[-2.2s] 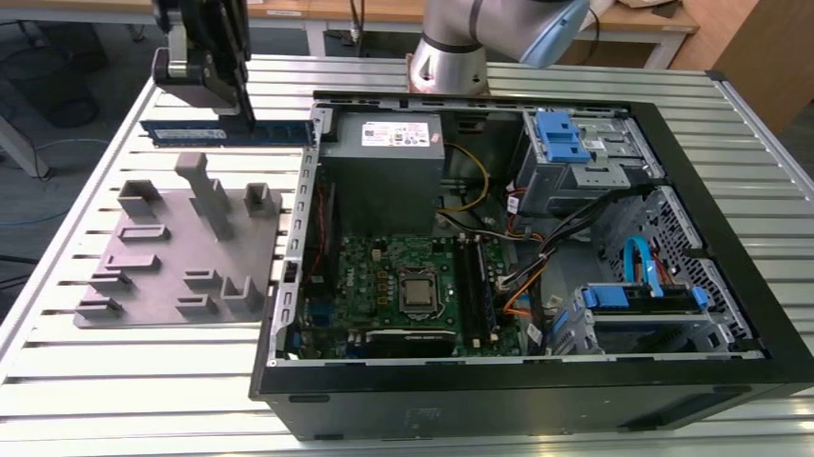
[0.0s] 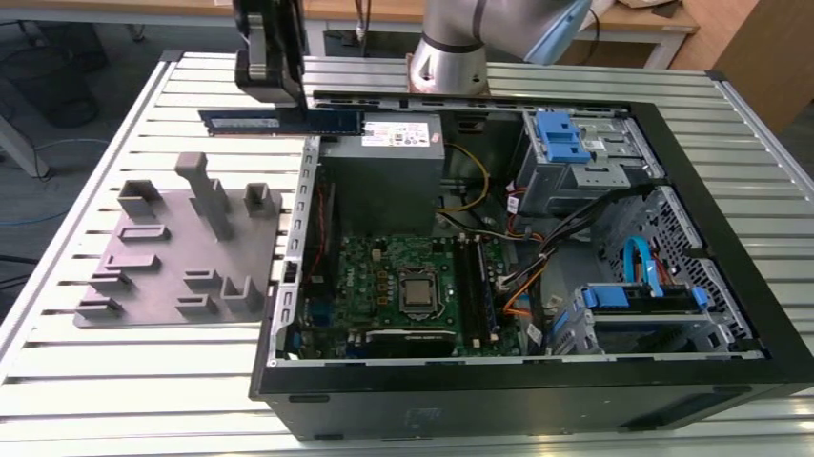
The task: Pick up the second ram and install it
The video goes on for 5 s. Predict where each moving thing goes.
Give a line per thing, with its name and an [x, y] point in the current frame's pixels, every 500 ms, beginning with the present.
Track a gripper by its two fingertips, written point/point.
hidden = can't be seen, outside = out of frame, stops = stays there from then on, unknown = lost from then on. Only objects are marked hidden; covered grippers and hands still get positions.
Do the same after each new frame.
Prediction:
blue RAM stick: [282, 122] [296, 122] [310, 122] [323, 123] [337, 123] [350, 124] [364, 124] [380, 124] [394, 126] [407, 129] [421, 137]
gripper: [295, 119]/[294, 122] [307, 120]/[307, 123] [320, 120]/[319, 123] [333, 121]/[333, 124] [348, 121]/[348, 124] [362, 122]/[362, 124] [376, 122]/[376, 125] [390, 123]/[390, 125] [407, 123]/[407, 126] [419, 127]/[420, 130] [432, 135]/[432, 138]

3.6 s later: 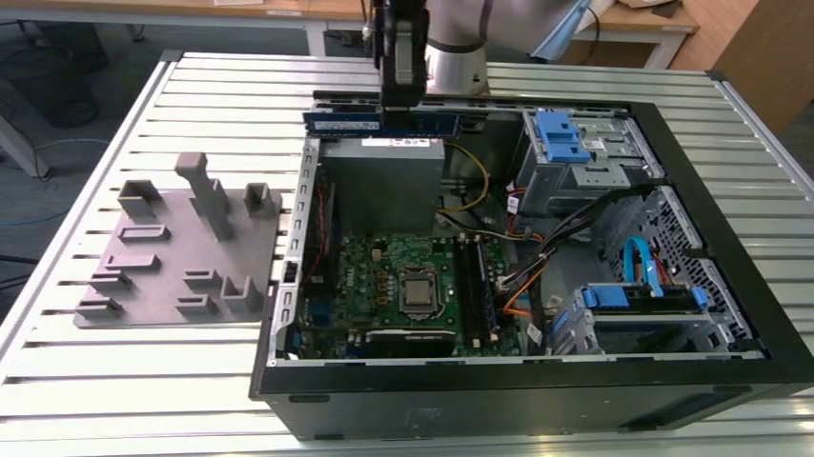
blue RAM stick: [383, 124] [396, 126] [410, 130] [422, 139] [424, 149] [427, 159] [429, 170] [429, 181] [429, 192] [429, 203] [428, 212]
gripper: [393, 123]/[394, 125] [410, 123]/[410, 126] [422, 129]/[423, 131] [434, 137]/[434, 140] [436, 147]/[436, 149] [438, 156]/[438, 159] [439, 166]/[440, 169] [439, 177]/[440, 180] [439, 189]/[439, 192] [439, 200]/[439, 203] [438, 210]/[438, 212]

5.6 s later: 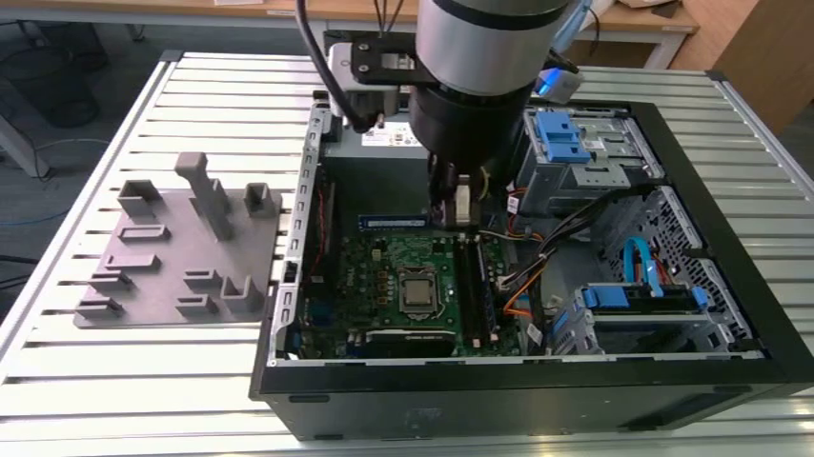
blue RAM stick: [427, 222] [435, 232] [448, 238] [452, 243] stops
gripper: [437, 220]/[437, 223] [443, 229]/[443, 232] [457, 234]/[457, 237] [457, 239]/[457, 242] [456, 244]/[456, 247] stops

